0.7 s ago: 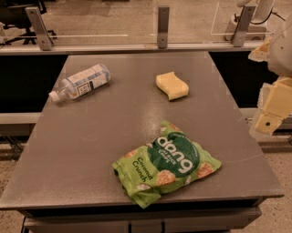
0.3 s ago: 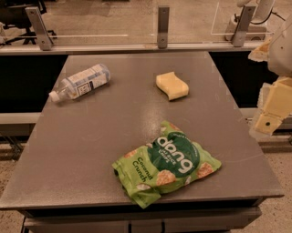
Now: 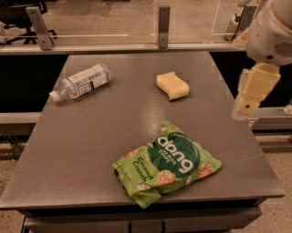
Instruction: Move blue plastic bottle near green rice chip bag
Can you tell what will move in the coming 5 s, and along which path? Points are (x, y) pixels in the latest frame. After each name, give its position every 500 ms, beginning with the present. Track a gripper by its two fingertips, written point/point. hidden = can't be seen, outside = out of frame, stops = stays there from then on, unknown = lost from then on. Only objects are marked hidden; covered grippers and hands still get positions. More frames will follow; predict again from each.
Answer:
clear plastic bottle with blue label: (82, 82) (82, 82) (82, 82) (82, 82) (82, 82) (82, 82) (82, 82) (82, 82) (83, 83) (85, 81) (100, 76)
robot gripper with yellow fingers: (239, 117)/(233, 45) (203, 88)/(196, 29) (177, 76)/(164, 23) (157, 71)/(136, 22) (149, 71)/(121, 25) (127, 79)/(88, 35) (113, 87)/(70, 49) (104, 94)/(63, 65) (95, 95)/(66, 76) (91, 92)/(72, 79) (107, 88)/(88, 74)

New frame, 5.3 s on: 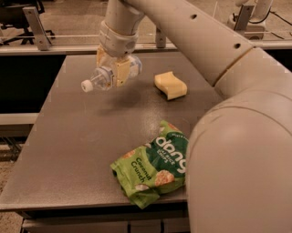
clear plastic bottle with blue label: (114, 74) (122, 83) (130, 91) (130, 95) (128, 110) (120, 125) (120, 123) (125, 123) (137, 131) stops
robot gripper with yellow fingers: (120, 86)/(101, 71) (128, 95)/(109, 77) (136, 105)/(118, 84) (136, 110)/(118, 88) (131, 126)/(116, 105) (123, 143)/(108, 120) (123, 141)/(108, 118) (130, 137)/(107, 108) (148, 137)/(103, 89) (155, 134)/(111, 84) (171, 132)/(128, 77)

